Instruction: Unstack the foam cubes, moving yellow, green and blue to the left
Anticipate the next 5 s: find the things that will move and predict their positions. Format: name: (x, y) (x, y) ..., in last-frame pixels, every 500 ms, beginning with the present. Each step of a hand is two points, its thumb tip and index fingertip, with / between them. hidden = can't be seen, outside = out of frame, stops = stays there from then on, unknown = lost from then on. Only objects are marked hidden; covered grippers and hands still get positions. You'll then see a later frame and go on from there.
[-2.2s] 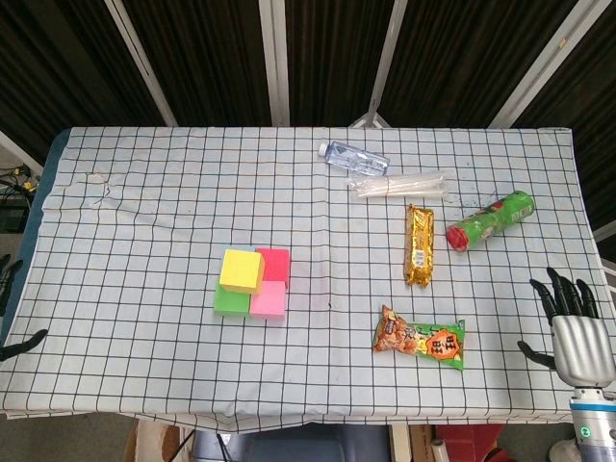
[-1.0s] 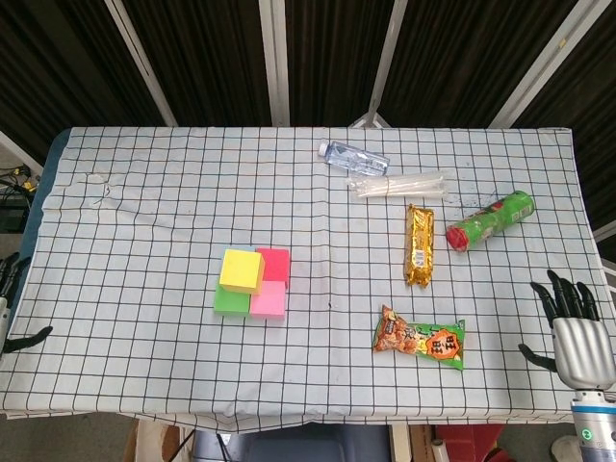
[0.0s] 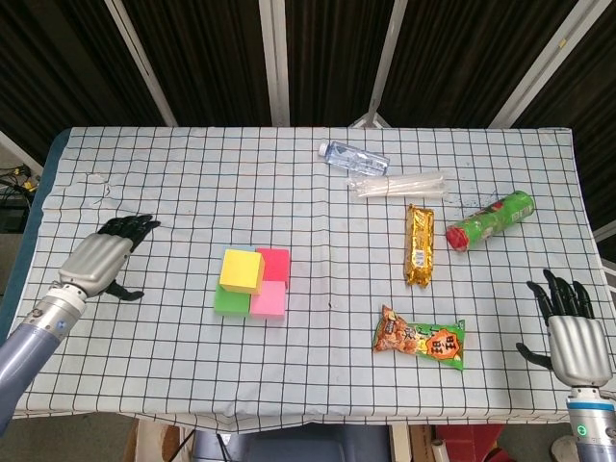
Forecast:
yellow foam cube: (242, 272) (242, 272) (242, 272) (226, 264) (176, 231) (102, 238) stops
blue foam cube: (238, 265) (238, 265) (238, 265) (238, 265) (238, 265) (238, 265) (238, 265) (238, 265) (238, 265) (241, 264) (262, 260)
red foam cube: (271, 268) (271, 268) (271, 268) (271, 268) (271, 268) (271, 268) (271, 268) (271, 268) (271, 268) (274, 267) (295, 263)
left robot hand: (143, 294)/(160, 223) (191, 300)/(216, 234) (235, 298)/(265, 238) (222, 283)/(242, 239) (172, 254)/(187, 206) (145, 264)/(164, 200) (181, 285)/(204, 221) (196, 309)/(221, 249) (196, 323)/(224, 263) (203, 324)/(231, 265) (227, 318)/(257, 260)

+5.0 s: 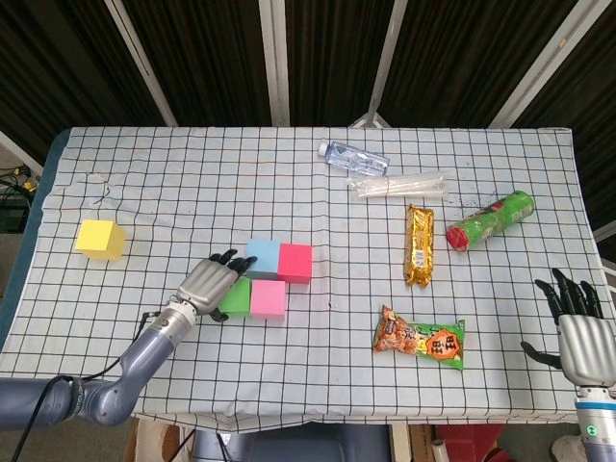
green foam cube: (233, 297) (227, 300) (196, 282) (163, 267) (154, 268) stops
blue foam cube: (262, 260) (266, 262) (266, 262) (266, 262) (266, 262) (266, 262) (266, 262) (265, 261) (253, 256) (205, 238) (191, 242)
pink foam cube: (268, 299) (268, 299) (268, 299) (268, 299) (268, 299) (268, 299) (272, 300) (279, 301) stops
left robot hand: (227, 318)/(256, 259) (225, 322)/(255, 263) (196, 303)/(220, 241) (178, 284)/(201, 222) (206, 283)/(229, 223) (238, 287)/(261, 229) (256, 288)/(280, 230) (266, 285)/(290, 229) (258, 274)/(275, 227) (215, 255)/(229, 198) (202, 260)/(216, 195)

